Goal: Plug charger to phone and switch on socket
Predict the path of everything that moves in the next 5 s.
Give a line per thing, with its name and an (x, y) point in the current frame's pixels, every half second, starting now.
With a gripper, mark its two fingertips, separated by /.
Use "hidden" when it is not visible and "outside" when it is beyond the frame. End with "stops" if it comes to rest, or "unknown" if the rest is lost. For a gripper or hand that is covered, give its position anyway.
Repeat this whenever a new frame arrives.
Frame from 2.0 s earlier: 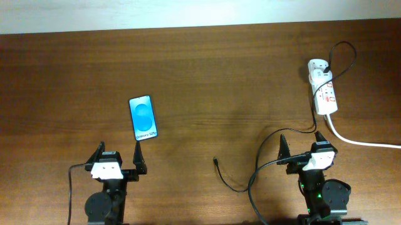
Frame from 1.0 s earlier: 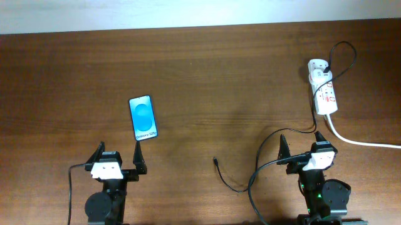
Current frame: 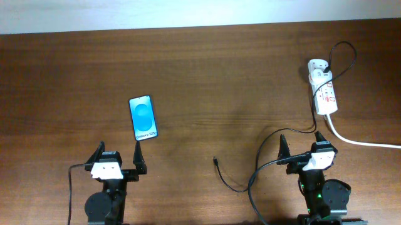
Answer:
robot's left gripper: (103, 144)/(137, 142) (103, 144)/(137, 142) (103, 144)/(137, 142) (103, 144)/(137, 142) (103, 144)/(137, 142) (102, 144)/(136, 141) (100, 143)/(136, 143) (93, 120)/(131, 119) (118, 99)/(150, 96) (122, 109)/(152, 105) (128, 116)/(155, 110)

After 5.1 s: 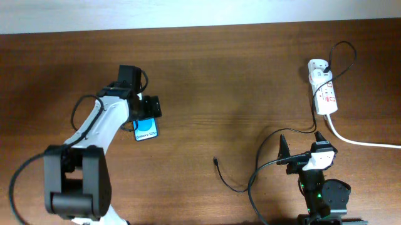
blue Galaxy smartphone: (143, 117) (143, 117) (143, 117) (143, 117) (144, 117) (151, 116) (165, 114) (180, 112) (181, 112) (185, 111) (187, 109)
robot's left gripper: (129, 118)/(156, 111) (128, 118)/(155, 112) (130, 118)/(156, 112) (131, 123)/(157, 117) (135, 122)/(154, 117) (143, 121)/(162, 116) (163, 118)/(179, 110) (174, 116)/(188, 106) (176, 116)/(189, 106) (180, 115)/(192, 104) (183, 114)/(194, 103)

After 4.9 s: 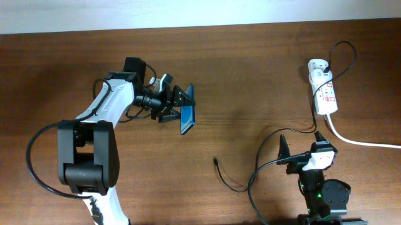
blue Galaxy smartphone: (187, 109) (188, 109) (189, 109) (189, 108) (190, 108) (191, 107) (191, 107) (191, 107) (192, 107) (188, 105) (197, 99)
robot's left gripper: (183, 114)/(194, 103) (184, 114)/(194, 102) (184, 114)/(194, 102) (186, 113)/(195, 101) (187, 113)/(196, 100) (187, 113)/(196, 99) (188, 112)/(196, 98) (188, 112)/(196, 98) (188, 113)/(196, 98) (187, 115)/(198, 95) (178, 107)/(191, 92)
robot's right gripper: (282, 136)/(315, 133) (274, 138)/(303, 133) (266, 143)/(286, 134) (261, 119)/(286, 115) (213, 135)/(243, 128) (180, 136)/(211, 131) (180, 116)/(206, 115) (182, 112)/(204, 112) (187, 112)/(195, 112) (191, 113)/(191, 113) (199, 107)/(199, 107)

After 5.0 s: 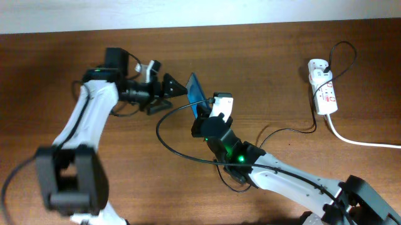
blue Galaxy smartphone: (198, 99) (217, 91) (223, 88) (206, 97) (188, 103) (178, 113) (177, 114) (177, 117) (178, 122) (174, 128) (160, 125)
robot's left gripper: (174, 105)/(188, 91) (53, 146)/(97, 132) (99, 135)/(121, 117) (164, 107)/(164, 88) (183, 112)/(182, 96) (183, 108)/(182, 101) (183, 106)/(182, 105) (183, 114)/(183, 113) (183, 116)/(183, 115) (184, 126)/(184, 125) (165, 121)/(165, 120)
robot's right gripper: (200, 106)/(200, 106) (222, 93)/(222, 93) (230, 92)/(230, 92) (210, 104)/(210, 104) (194, 106)/(194, 106) (182, 116)/(182, 116) (183, 116)/(183, 117) (189, 111)/(198, 118) (208, 108)/(221, 114) (224, 139)/(250, 142) (221, 157)/(246, 148)

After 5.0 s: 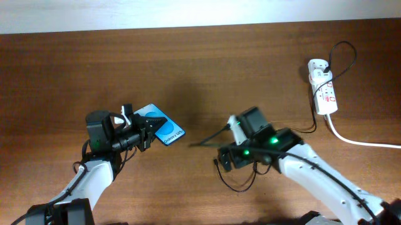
blue Galaxy smartphone: (159, 124) (146, 123) (144, 123) (145, 122) (148, 114) (150, 108) (151, 109) stops
black charger cable: (294, 130) (293, 129) (292, 126) (281, 126) (275, 123) stops
robot's left gripper: (165, 121)/(165, 120) (150, 119)/(149, 118) (150, 119)/(149, 118) (150, 116)/(150, 116) (156, 114)/(156, 113) (158, 104)/(158, 103) stops
robot's right gripper: (219, 160)/(244, 149) (217, 176)/(231, 163) (217, 172)/(218, 171) (192, 158)/(192, 158) (178, 156)/(178, 156) (176, 157)/(176, 157) (175, 157)/(175, 157) (177, 146)/(178, 146) stops

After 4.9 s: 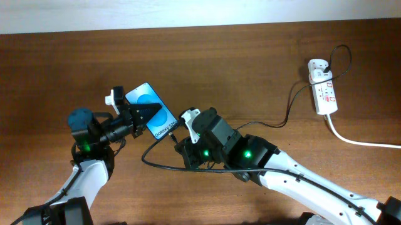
blue Galaxy smartphone: (152, 111) (155, 112) (152, 110) (156, 109) (160, 108) (160, 109) (160, 109) (160, 109) (160, 105) (160, 100) (162, 101)
robot's left gripper: (159, 107)/(159, 106) (162, 107)/(162, 107) (158, 107)/(158, 106) (169, 106)/(169, 106) (168, 105)/(168, 105) (168, 105)/(168, 105) (168, 105)/(168, 105) (168, 105)/(168, 105) (168, 103)/(168, 103) (169, 97)/(169, 97) (171, 98)/(171, 98)
robot's right gripper: (177, 148)/(177, 148) (177, 148)/(177, 148) (188, 147)/(188, 146) (178, 150)/(179, 150) (179, 147)/(179, 146) (179, 146)/(179, 146) (178, 145)/(178, 145) (177, 145)/(178, 145) (179, 143)/(179, 143) (176, 138)/(177, 138) (175, 136)/(175, 136)

